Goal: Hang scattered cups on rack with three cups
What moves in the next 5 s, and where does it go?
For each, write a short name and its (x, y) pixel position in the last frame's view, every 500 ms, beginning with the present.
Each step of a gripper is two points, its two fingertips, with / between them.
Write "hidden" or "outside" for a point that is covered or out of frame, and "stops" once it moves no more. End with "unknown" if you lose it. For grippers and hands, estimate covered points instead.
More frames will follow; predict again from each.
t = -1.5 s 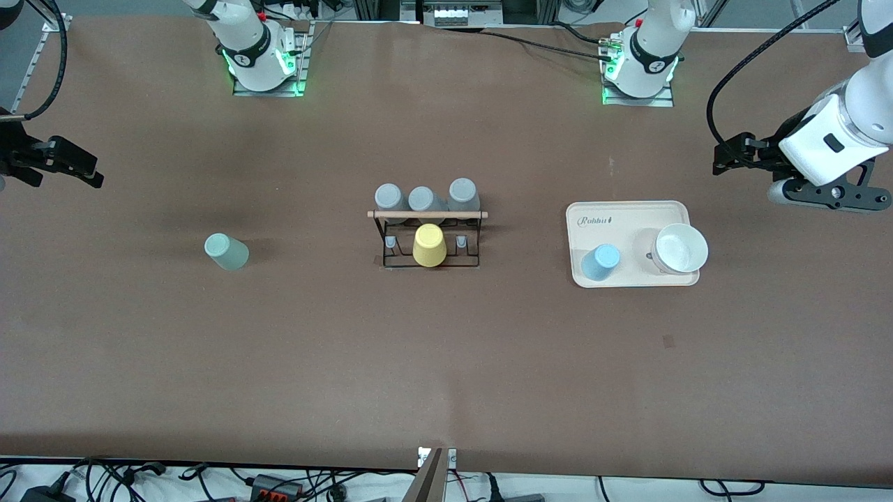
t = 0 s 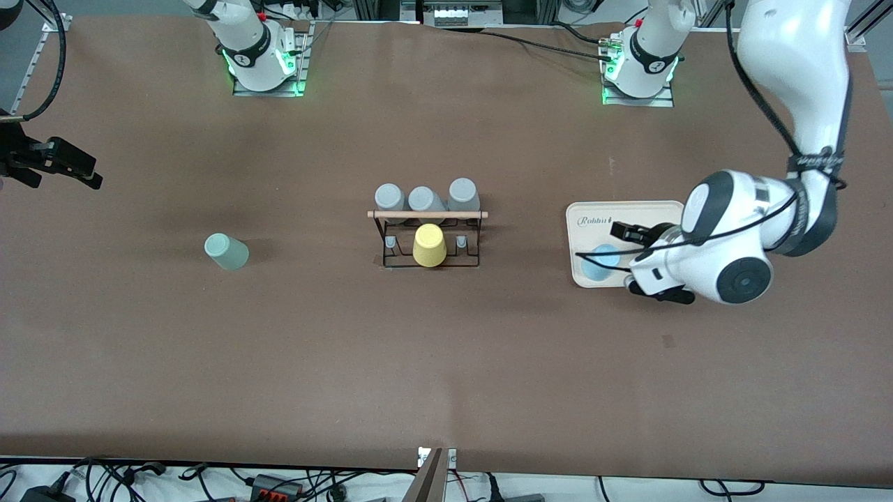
light blue cup: (601, 262) (601, 262) (601, 262) (598, 262) (577, 259) (521, 247) (485, 243) (467, 245) stops
robot's left gripper: (619, 226)/(659, 234) (599, 243)/(636, 250) (585, 249)/(621, 257) (592, 250)/(618, 255) (585, 247)/(610, 251) (513, 225)/(541, 224) (474, 231)/(502, 228) (458, 228)/(486, 224) (451, 230)/(478, 225) (467, 249)/(507, 241) (615, 237)/(658, 218)
robot's right gripper: (40, 182)/(97, 184) (41, 185)/(97, 187) (42, 186)/(97, 188) (46, 195)/(100, 197) (48, 195)/(102, 197) (53, 191)/(107, 193) (54, 191)/(107, 193) (57, 193)/(110, 195) (58, 193)/(111, 195) (65, 195)/(117, 196) (109, 208)/(157, 208)

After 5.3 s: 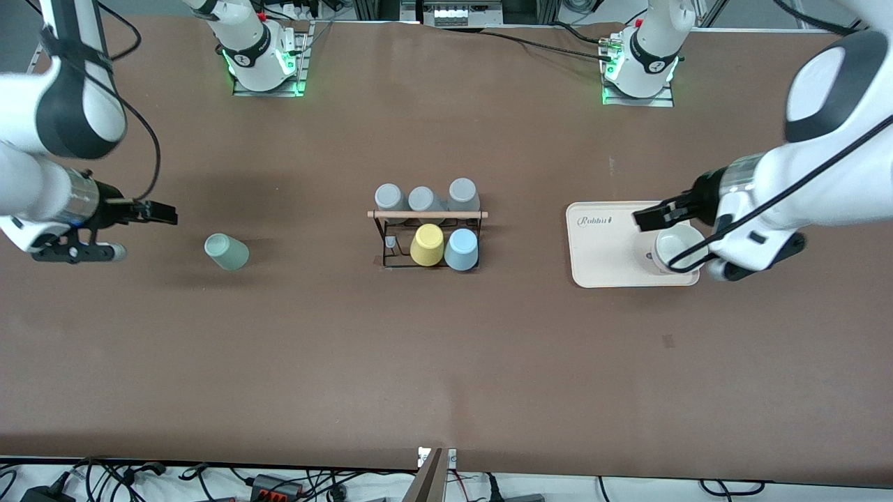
mint green cup: (226, 251) (226, 251) (226, 251) (226, 251) (226, 251) (228, 252) (243, 257) (259, 262) (288, 263) (328, 258) (369, 253)
robot's left gripper: (636, 219)/(681, 199) (687, 205)/(738, 195) (681, 176)/(733, 170) (684, 173)/(736, 166) (702, 171)/(758, 170) stops
robot's right gripper: (127, 219)/(172, 219) (178, 237)/(218, 241) (194, 241)/(232, 245) (201, 243)/(238, 247) (202, 246)/(239, 248) (203, 250)/(235, 251) (201, 252)/(226, 253) (199, 259)/(230, 257) (282, 258)/(313, 257) (331, 247)/(362, 249) (361, 243)/(390, 247)

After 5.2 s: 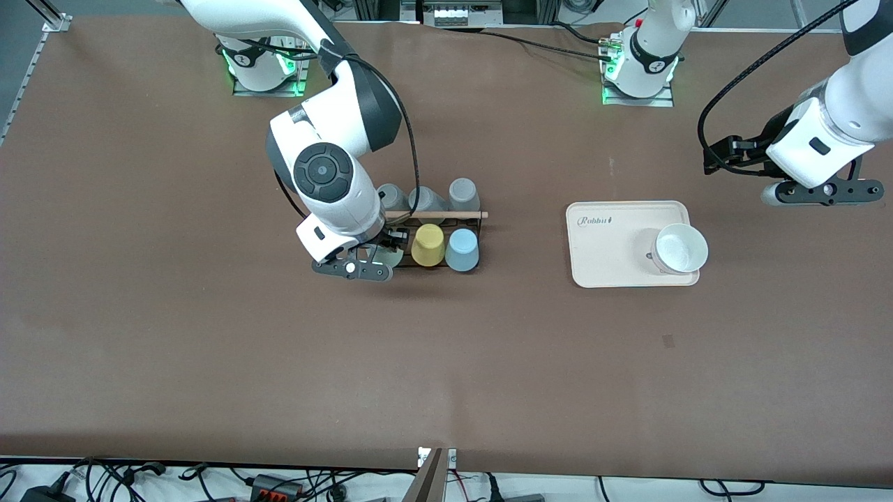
robot's right gripper: (363, 244)/(392, 248) (367, 246)/(396, 249) (370, 246)/(398, 250) (378, 247)/(405, 251) (362, 252)/(403, 260) (270, 264)/(318, 274) (129, 258)/(183, 265) (40, 246)/(96, 252) (19, 224)/(77, 228) (45, 193)/(100, 196) (44, 188)/(100, 189)

